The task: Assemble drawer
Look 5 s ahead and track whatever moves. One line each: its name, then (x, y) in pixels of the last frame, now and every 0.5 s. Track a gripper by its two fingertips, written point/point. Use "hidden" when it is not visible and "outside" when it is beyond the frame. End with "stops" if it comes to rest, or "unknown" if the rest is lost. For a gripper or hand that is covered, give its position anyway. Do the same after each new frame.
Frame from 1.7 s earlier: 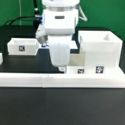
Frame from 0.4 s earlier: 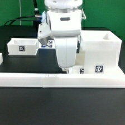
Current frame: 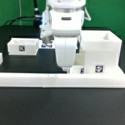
white drawer with knob: (83, 66) (81, 66) (81, 66) (87, 65) (91, 65) (92, 64) (92, 65) (91, 66) stops
gripper: (66, 68)/(65, 56) (62, 68)/(64, 55) (60, 67)/(59, 54) (66, 66)/(65, 52) (73, 65)/(72, 51) (75, 67)/(74, 53) (67, 68)/(64, 54) (52, 48)/(52, 40) (53, 47)/(54, 41) (39, 46)/(47, 41) (33, 39)/(46, 36)

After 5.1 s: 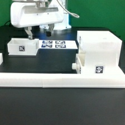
white drawer with knob: (23, 46) (23, 46) (23, 46) (23, 46) (24, 46) (25, 46) (28, 45) (35, 43) (39, 46) (47, 48) (51, 49)
gripper: (32, 39)/(47, 36) (29, 38)/(46, 38) (27, 44)/(44, 44) (30, 47)/(46, 47) (34, 47)/(41, 47) (37, 47)/(38, 47) (38, 47)/(39, 47) (49, 41)/(51, 41) (47, 44)/(48, 44) (50, 46)/(51, 45) (47, 46)/(48, 46)

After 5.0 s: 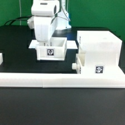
white drawer with knob: (51, 49) (55, 48) (56, 48) (57, 50) (58, 54) (63, 51) (65, 51) (65, 53) (67, 54) (68, 54) (70, 55)
gripper: (47, 46)/(48, 46) (47, 46)/(47, 46) (48, 46)/(48, 46) (48, 47)/(48, 47) (49, 50)/(49, 49) (54, 47)/(54, 46) (54, 47)/(53, 46) (55, 51)/(54, 50) (56, 51)/(56, 50) (59, 52)/(58, 52) (59, 52)/(59, 52)

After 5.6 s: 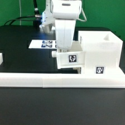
white drawer with knob: (71, 54) (73, 54) (74, 54) (76, 54) (76, 54) (77, 53) (78, 53) (79, 52) (84, 52) (90, 52) (91, 52)
gripper: (64, 52)/(64, 52) (62, 52)/(62, 51) (64, 51)/(64, 51) (67, 51)/(64, 45) (63, 37)/(59, 30) (57, 35)/(54, 28) (45, 45)/(42, 36) (55, 57)/(53, 47) (69, 59)/(69, 49) (71, 59)/(71, 48) (56, 51)/(57, 42)

